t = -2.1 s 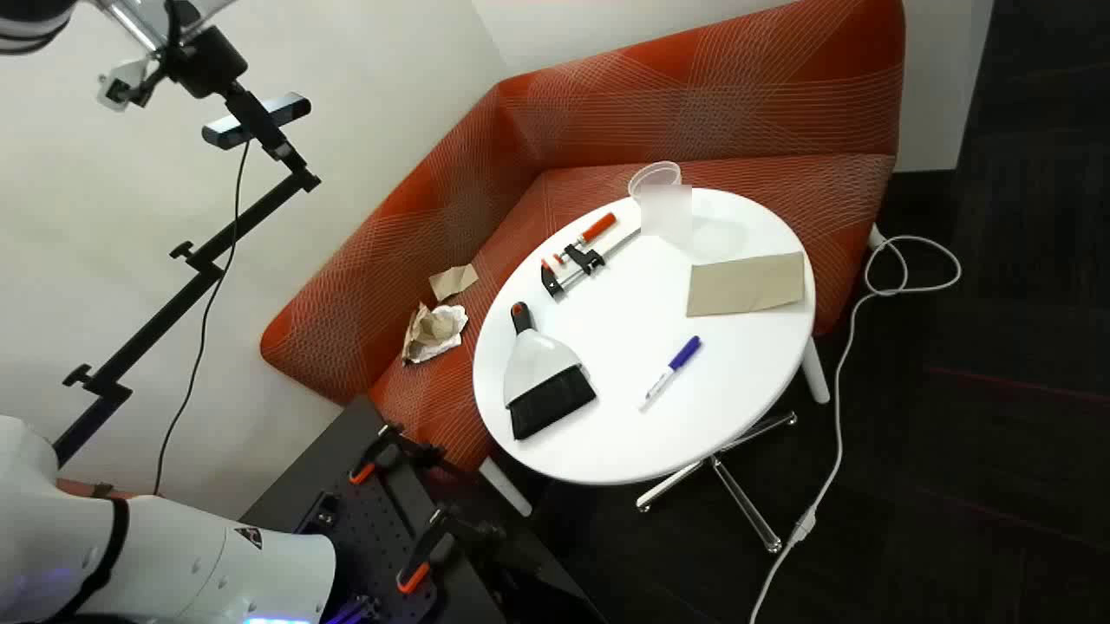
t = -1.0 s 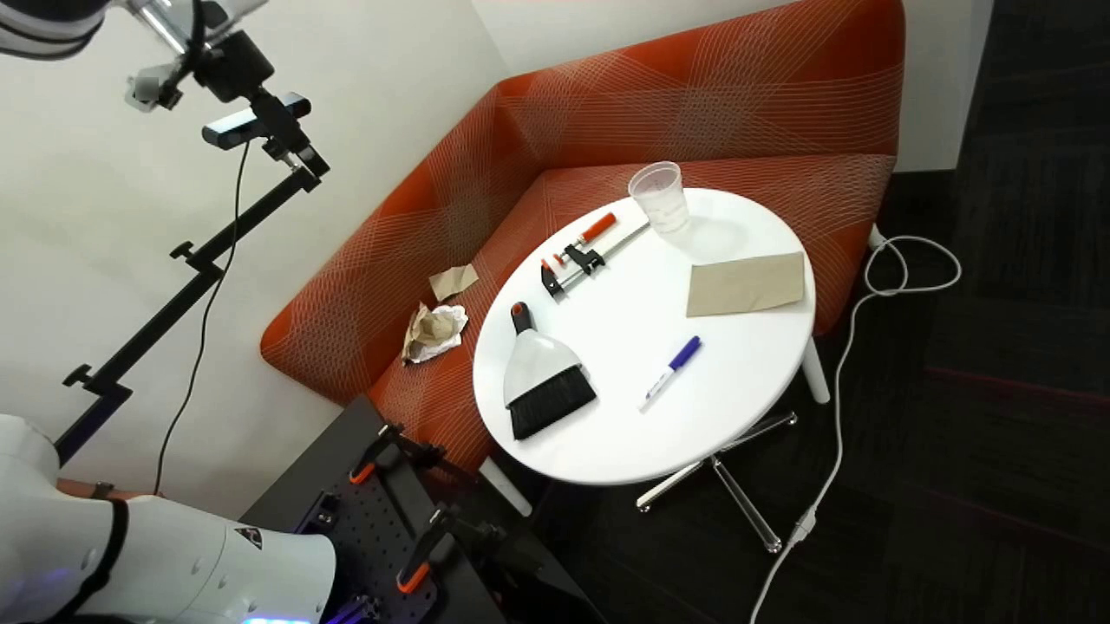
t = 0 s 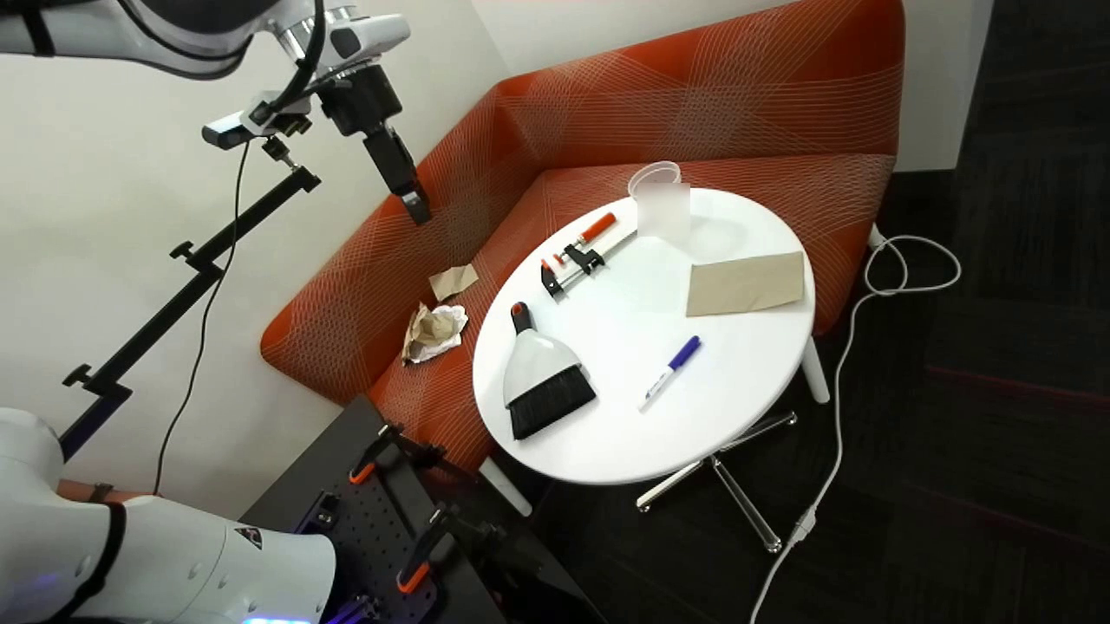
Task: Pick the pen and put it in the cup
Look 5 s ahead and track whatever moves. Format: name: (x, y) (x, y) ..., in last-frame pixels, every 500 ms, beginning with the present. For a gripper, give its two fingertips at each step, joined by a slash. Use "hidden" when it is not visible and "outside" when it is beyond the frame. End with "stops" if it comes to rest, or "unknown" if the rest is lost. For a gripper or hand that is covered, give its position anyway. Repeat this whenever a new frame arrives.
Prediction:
gripper: (428, 220)/(425, 207) (429, 227)/(428, 212) (447, 227)/(446, 210) (524, 256)/(519, 236) (599, 290)/(580, 270) (631, 314)/(606, 294) (635, 320)/(609, 300) (652, 338)/(621, 317) (690, 355)/(651, 334) (699, 353)/(659, 330) (704, 355)/(664, 332)

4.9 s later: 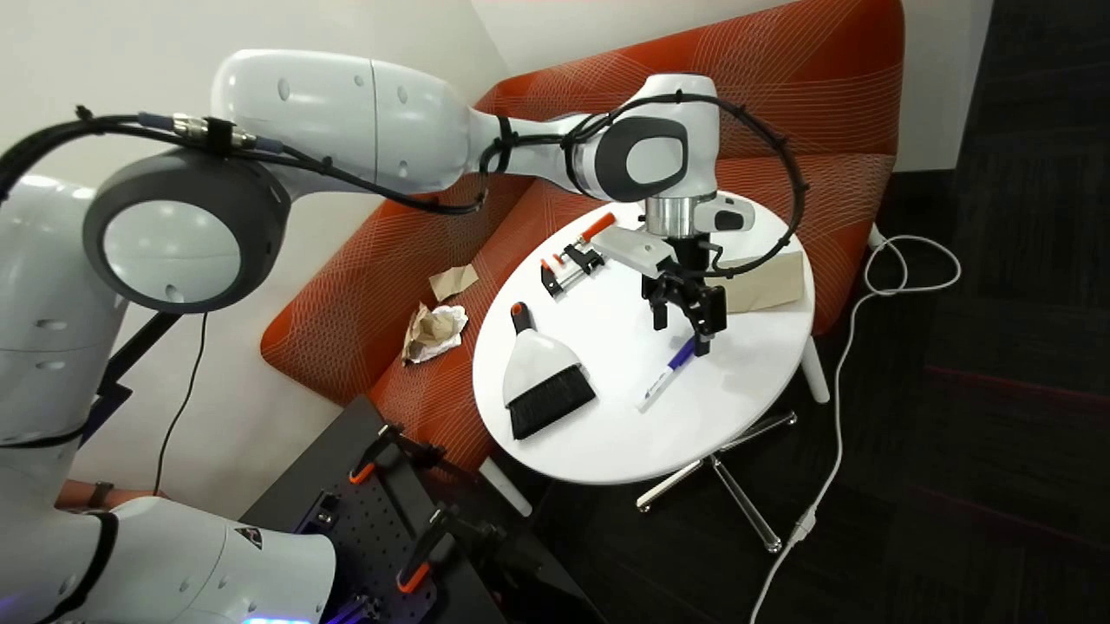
white pen with blue cap: (669, 374) (669, 373) (669, 370) (667, 352) (665, 317) (659, 238) (652, 181) (650, 169) (658, 154) (659, 133) (661, 143)
gripper: (702, 354)/(663, 331) (708, 359)/(670, 336) (696, 355)/(680, 344) (691, 352)/(685, 348) (695, 297)/(689, 293) (687, 211)/(681, 206) (678, 147)/(673, 143) (668, 143)/(663, 138) (679, 122)/(674, 117) (672, 102)/(666, 98) (670, 111)/(664, 108)

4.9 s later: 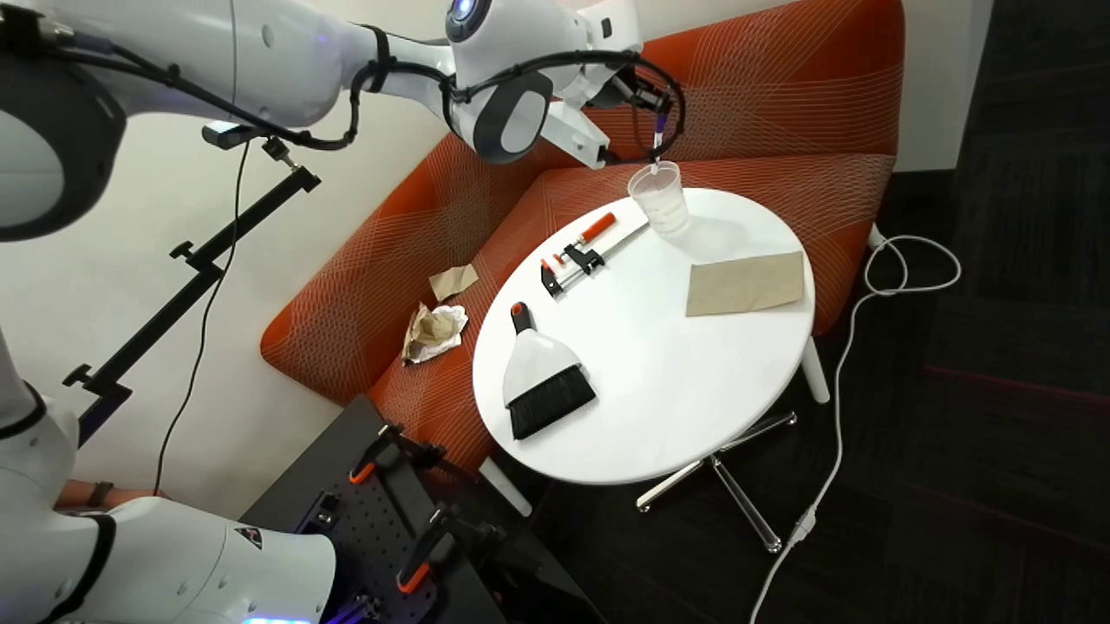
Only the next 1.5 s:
white pen with blue cap: (659, 137) (669, 180) (661, 198) (654, 201)
gripper: (670, 108)/(663, 105) (669, 127)/(662, 125) (675, 128)/(646, 119) (677, 100)/(632, 85)

